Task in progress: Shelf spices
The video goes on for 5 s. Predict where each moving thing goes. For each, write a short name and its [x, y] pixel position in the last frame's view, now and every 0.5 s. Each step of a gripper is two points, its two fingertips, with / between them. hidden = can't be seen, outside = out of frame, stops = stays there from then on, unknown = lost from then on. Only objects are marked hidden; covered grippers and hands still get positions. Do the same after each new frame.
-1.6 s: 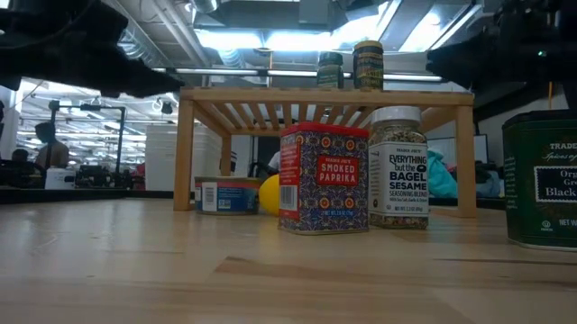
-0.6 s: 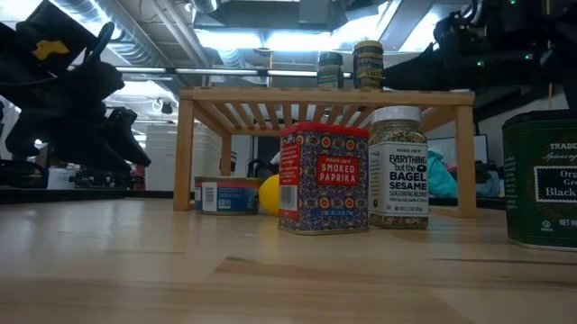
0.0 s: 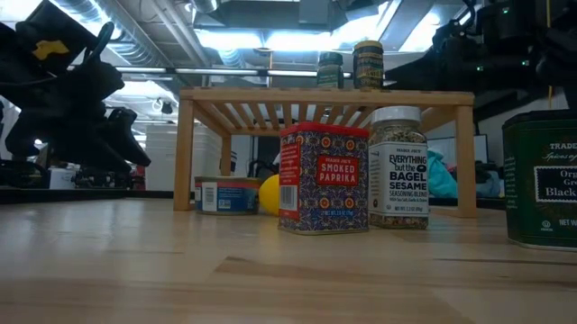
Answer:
spice canister with yellow lid: [368, 72] [368, 73] [368, 73] [370, 72] [395, 63] [435, 51] [466, 54] [490, 67] [475, 114] [471, 145] [475, 167]
robot's right gripper: [385, 71]/[383, 86] [379, 68]/[374, 86] [352, 75]/[349, 93] [350, 85]/[349, 95] [373, 80]/[373, 90] [416, 72]/[413, 84] [451, 53]/[444, 70] [463, 81]/[456, 96] [448, 131]/[446, 146] [441, 161]/[441, 171] [444, 164]/[442, 177]

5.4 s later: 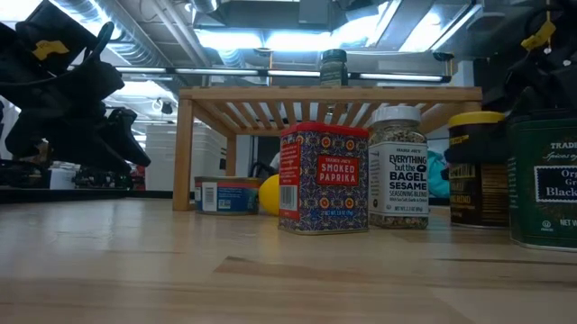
green oregano jar: [334, 76] [334, 76] [334, 76] [334, 76] [332, 76] [332, 76] [331, 73] [329, 66] [322, 45] [290, 12] [199, 32]
robot's right gripper: [442, 152]/[441, 172] [440, 102]/[435, 129] [436, 25]/[434, 58] [385, 26]/[402, 42] [347, 51]/[354, 70] [322, 59]/[332, 77] [324, 66]/[332, 77] [323, 59]/[327, 69] [319, 20]/[320, 35] outside outside/[202, 27]

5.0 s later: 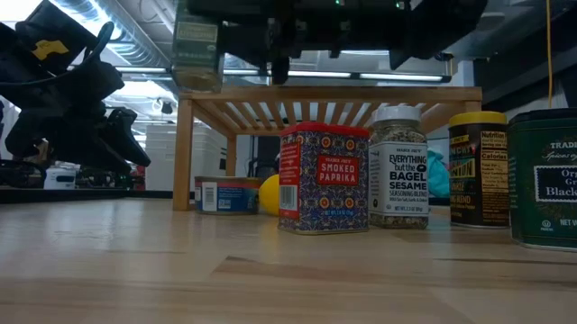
green oregano jar: [199, 32] [175, 46] [151, 60] [125, 75] [112, 77] [88, 95] [87, 98] [88, 114] [78, 156] stops
robot's right gripper: outside/[202, 27] [186, 14]/[195, 46] [148, 12]/[162, 44] [107, 31]/[126, 57] [99, 42]/[117, 65] [74, 56]/[95, 79] [74, 62]/[95, 83] [75, 69]/[99, 92] [73, 59]/[98, 84] [100, 10]/[117, 41] outside

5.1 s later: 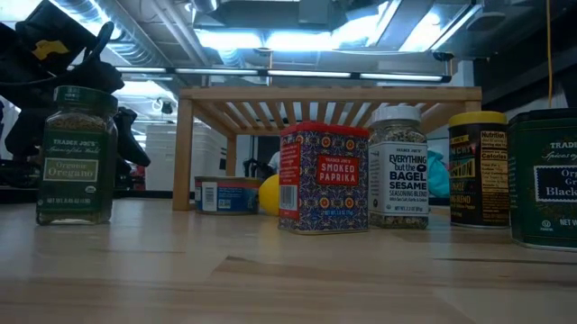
green oregano jar: [78, 156] [78, 156] [78, 156] [78, 156] [78, 156] [78, 156] [78, 156] [78, 156] [78, 156] [79, 164] [105, 187]
robot's left gripper: [148, 164]/[129, 172] [148, 164]/[130, 172] [148, 164]/[130, 172] [186, 79]/[178, 70] [186, 78]/[180, 64] [163, 66]/[141, 35] [137, 30]/outside [143, 6]/outside [145, 24]/outside [92, 110]/[78, 91] [62, 131]/[35, 111]
robot's right gripper: outside outside outside [491, 3]/[471, 27] [486, 60]/[470, 79] [486, 60]/[470, 80] [490, 56]/[471, 77] [490, 56]/[471, 78] [503, 56]/[477, 76] [517, 72]/[485, 90] [519, 73]/[487, 93]

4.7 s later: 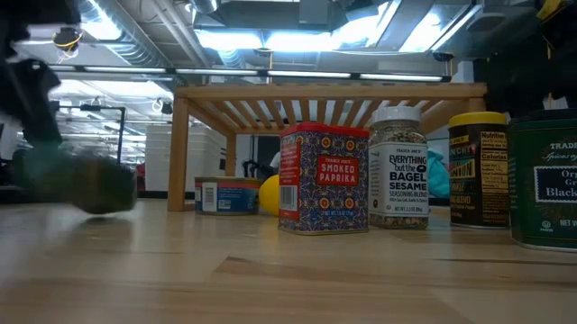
green oregano jar: [79, 180] [122, 192] [139, 196] [139, 196] [139, 196] [139, 196] [142, 196] [145, 196] [149, 195] [153, 196] [170, 188]
robot's left gripper: [65, 135]/[39, 118] [63, 132]/[37, 112] [91, 154]/[69, 148] [118, 166]/[83, 181] [163, 133]/[124, 152] [155, 160]/[108, 170] [166, 178]/[120, 190] [162, 191]/[115, 204] [175, 175]/[130, 189] [172, 199]/[126, 214] [193, 180]/[165, 193]
robot's right gripper: [519, 74]/[487, 94] [519, 72]/[487, 93] [519, 71]/[487, 92] [521, 71]/[488, 92] [521, 71]/[488, 92] [529, 68]/[492, 91] [531, 68]/[493, 90] [531, 67]/[493, 90] [531, 67]/[493, 91] [542, 64]/[500, 89] [542, 64]/[500, 90]

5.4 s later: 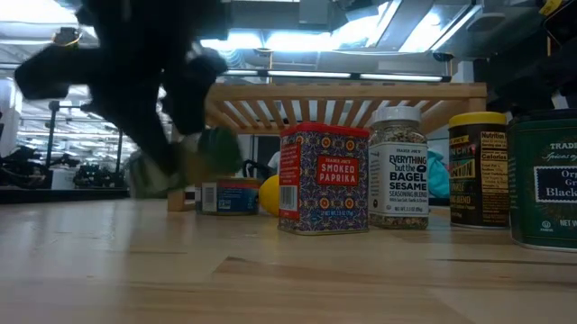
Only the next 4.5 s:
green oregano jar: [183, 163] hidden hidden [296, 22] [287, 46] [290, 77] stops
robot's left gripper: [205, 156]/[181, 168] [270, 20]/[265, 19] outside [298, 4]/outside [285, 49]/[289, 44] [287, 84]/[291, 79] [291, 86]/[295, 80] [289, 88]/[296, 81] [276, 56]/[283, 45] [250, 43]/[244, 19]
robot's right gripper: [542, 64]/[500, 90] [542, 66]/[500, 91] [543, 66]/[500, 91] [516, 74]/[485, 94] [512, 75]/[484, 94] [513, 75]/[483, 94] [513, 76]/[484, 95] [514, 76]/[484, 95] [522, 73]/[488, 94] [524, 72]/[489, 93]

